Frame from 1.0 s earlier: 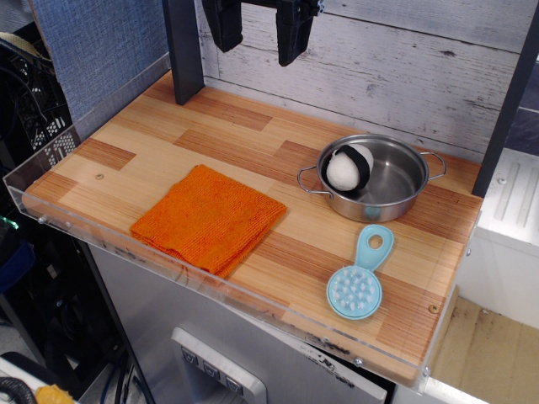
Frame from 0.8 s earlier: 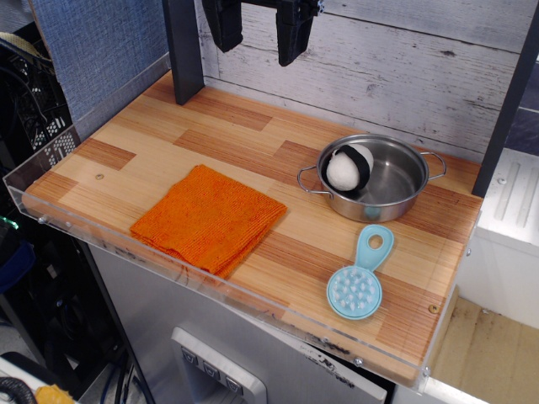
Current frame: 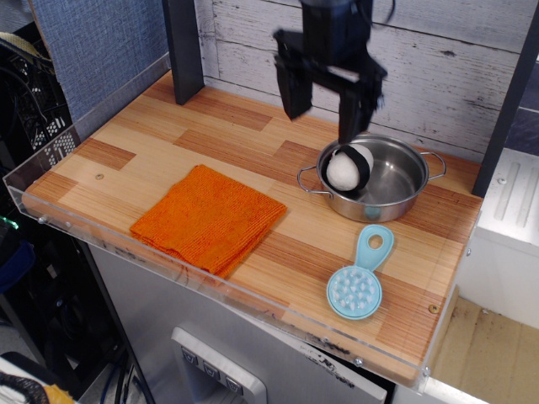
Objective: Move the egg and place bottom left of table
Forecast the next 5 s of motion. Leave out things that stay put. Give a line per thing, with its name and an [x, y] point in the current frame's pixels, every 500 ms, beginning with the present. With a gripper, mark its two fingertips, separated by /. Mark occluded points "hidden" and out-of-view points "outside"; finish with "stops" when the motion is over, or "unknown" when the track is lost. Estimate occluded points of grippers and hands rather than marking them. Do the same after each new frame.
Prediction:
white egg with black band: [349, 167] [349, 167] [349, 167] [349, 167] [349, 168] [350, 171] [360, 178] [357, 161] [337, 76] [166, 85] [91, 110]
black robot gripper: [297, 115]/[349, 141] [313, 138]/[363, 161] [342, 139]/[390, 165] [349, 135]/[398, 162] [348, 140]/[395, 167] [345, 155]/[390, 181] [334, 179]/[381, 205] [339, 163]/[374, 183] [316, 80]/[355, 98] [149, 95]/[186, 108] [74, 120]/[109, 131]

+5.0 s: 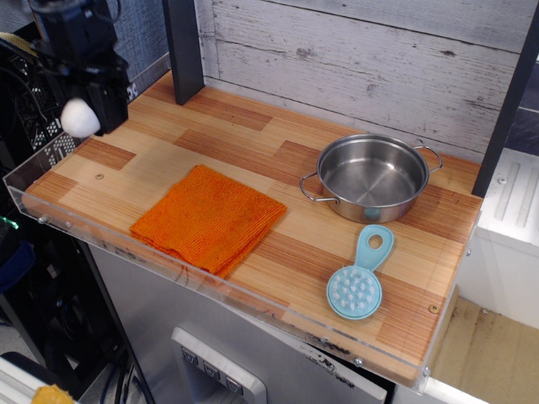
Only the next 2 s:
white egg with black band: [91, 110] [112, 136] [136, 144] [137, 149] [137, 149]
black robot gripper: [74, 120]/[109, 131] [95, 142]/[129, 153] [113, 136]/[155, 148] [135, 103]/[184, 116] [177, 61]/[233, 75]

